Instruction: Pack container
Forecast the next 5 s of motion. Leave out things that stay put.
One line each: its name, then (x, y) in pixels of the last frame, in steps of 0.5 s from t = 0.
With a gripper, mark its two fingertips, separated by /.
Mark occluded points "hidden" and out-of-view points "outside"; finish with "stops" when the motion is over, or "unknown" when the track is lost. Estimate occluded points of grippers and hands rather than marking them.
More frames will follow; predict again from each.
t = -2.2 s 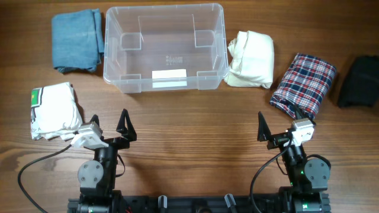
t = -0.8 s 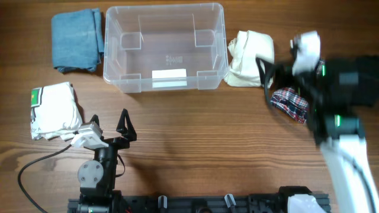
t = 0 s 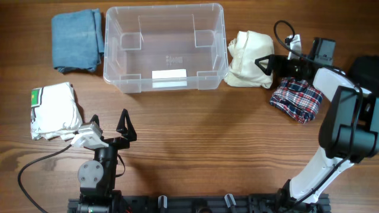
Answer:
cream folded cloth: (250, 60) (250, 59) (255, 19) (151, 31) (143, 39) (143, 50) (150, 53) (151, 53) (146, 54) stops
robot's right gripper: (257, 62)/(274, 62) (261, 60)/(262, 60) (272, 6)/(275, 6) (158, 18)/(163, 16) (152, 33)/(157, 32) (139, 48)/(157, 45) (159, 43)/(172, 40) (174, 53)/(175, 53) (171, 55)/(171, 55) (159, 50)/(159, 50) (214, 13)/(245, 8)

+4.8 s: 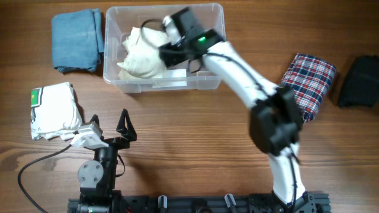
plaid folded cloth: (303, 88) (303, 88) (302, 86) (280, 60) (259, 34) (204, 25) (192, 40) (190, 47) (192, 50) stops
black folded cloth: (360, 82) (360, 82) (360, 82) (360, 82) (360, 82) (360, 82) (360, 82) (360, 82) (360, 82) (360, 82) (338, 56)
robot's right gripper: (162, 54)/(183, 45) (317, 52)/(344, 71) (313, 84)/(332, 103) (312, 91)/(313, 91) (287, 36)/(288, 37) (193, 18)/(195, 18) (193, 47)/(195, 47) (191, 29)/(213, 30) (357, 39)/outside (376, 88)/outside (367, 90)/(368, 91)

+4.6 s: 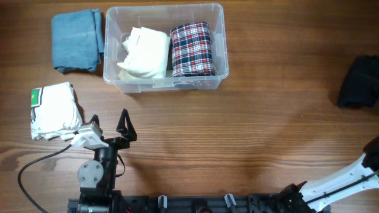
black folded cloth: (360, 82) (334, 53) (308, 23) (240, 22) (199, 40) (200, 45) stops
robot's left gripper: (97, 115)/(125, 110) (97, 115)/(125, 110) (97, 115)/(125, 110) (97, 115)/(125, 110) (97, 115)/(125, 110) (97, 115)/(125, 110) (97, 115)/(125, 110) (74, 91)/(108, 83) (29, 33)/(64, 20) (41, 57)/(58, 44) (63, 56)/(75, 47)
robot's right gripper: (374, 88)/outside (364, 88)/(365, 89) (341, 33)/(341, 34) (227, 14)/(227, 14) (199, 44)/(200, 44) (211, 30)/(233, 35) (295, 35)/(321, 51) stops

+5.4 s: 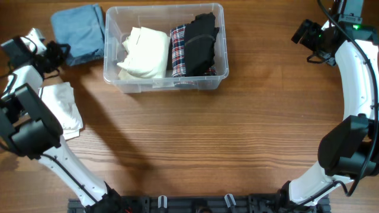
blue folded denim: (79, 34) (83, 5) (128, 30) (145, 38) (142, 44) (138, 49) (137, 50) (141, 48) stops
robot's left gripper: (69, 48)/(70, 47) outside (128, 31)/(130, 30) (141, 32)/(143, 32) (125, 41)/(137, 40) (113, 31)/(138, 32) (126, 64)/(126, 64) (139, 72)/(139, 72) (91, 41)/(125, 40) (27, 93)/(48, 70) (29, 96)/(50, 81)

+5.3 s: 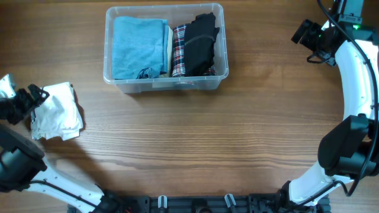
white folded shirt with green print: (56, 111) (57, 111) (75, 93) (89, 26) (123, 36) (138, 41) stops
robot's left gripper: (30, 109)/(50, 94) (39, 105)/(49, 99) (61, 84)/(62, 83) (71, 12)/(71, 11) (130, 15)/(130, 15) (119, 39)/(129, 33) (125, 23)/(130, 22) (131, 39)/(133, 39) (88, 40)/(125, 38) (76, 76)/(115, 72) (95, 94)/(128, 96)

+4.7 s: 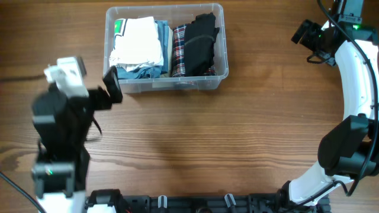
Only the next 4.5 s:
robot's left gripper: (79, 72)/(116, 69) (99, 103)/(131, 106) (102, 110)/(134, 113) stops
robot's right gripper: (297, 37)/(323, 52) (297, 37)/(323, 52) (297, 37)/(323, 52) (297, 37)/(323, 52) (295, 31)/(322, 46) (280, 79)/(314, 77) (270, 108)/(299, 107) stops

